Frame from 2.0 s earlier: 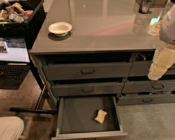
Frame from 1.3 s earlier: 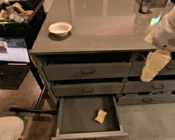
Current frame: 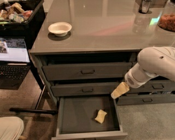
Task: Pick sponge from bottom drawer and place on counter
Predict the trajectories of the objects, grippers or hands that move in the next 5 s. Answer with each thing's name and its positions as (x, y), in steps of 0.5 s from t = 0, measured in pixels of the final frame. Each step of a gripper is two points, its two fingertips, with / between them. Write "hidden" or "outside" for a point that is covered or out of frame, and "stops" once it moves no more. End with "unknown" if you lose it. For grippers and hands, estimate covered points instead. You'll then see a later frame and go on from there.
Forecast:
robot gripper: (113, 97)/(115, 95) (111, 97)/(112, 94) (106, 100)/(108, 98) (96, 107)/(107, 104) (87, 113)/(106, 109) (83, 115)/(105, 113) (82, 113)/(106, 113) (82, 114)/(104, 113) (84, 114)/(106, 113) (87, 114)/(108, 114) (89, 115)/(109, 116)

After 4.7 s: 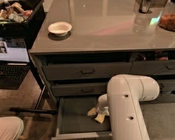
yellow sponge: (101, 116) (101, 116) (101, 116) (101, 116) (101, 116) (101, 116) (101, 116) (101, 116) (102, 115) (105, 114) (109, 109)
robot gripper: (88, 115)/(108, 115) (90, 115)/(109, 116) (91, 115)/(110, 117) (92, 115)/(109, 116) (93, 115)/(108, 116) (96, 116)/(106, 116) (97, 116)/(105, 116) (97, 115)/(104, 116) (98, 114)/(105, 115) (101, 113)/(106, 112) (105, 109)/(108, 107)

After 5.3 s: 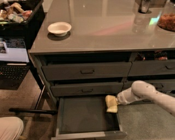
yellow sponge: (112, 104) (109, 87) (108, 74) (109, 73) (110, 66) (110, 57) (107, 46) (104, 40) (104, 39) (100, 34) (98, 35)
robot gripper: (108, 105)/(110, 103) (105, 88)/(107, 86) (103, 74)/(106, 72) (104, 73)/(107, 71) (105, 67)/(107, 65) (104, 59)/(106, 56) (100, 49)/(102, 45) (97, 42)/(100, 38) (97, 42)/(100, 38) (93, 37)/(95, 34) (91, 35)/(94, 32)

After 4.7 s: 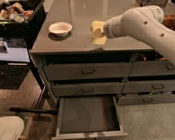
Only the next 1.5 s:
yellow sponge: (99, 33) (98, 36) (97, 39) (97, 41)
robot gripper: (92, 35)/(94, 32) (91, 36)/(94, 33) (90, 36)/(93, 33) (89, 37)/(93, 34)

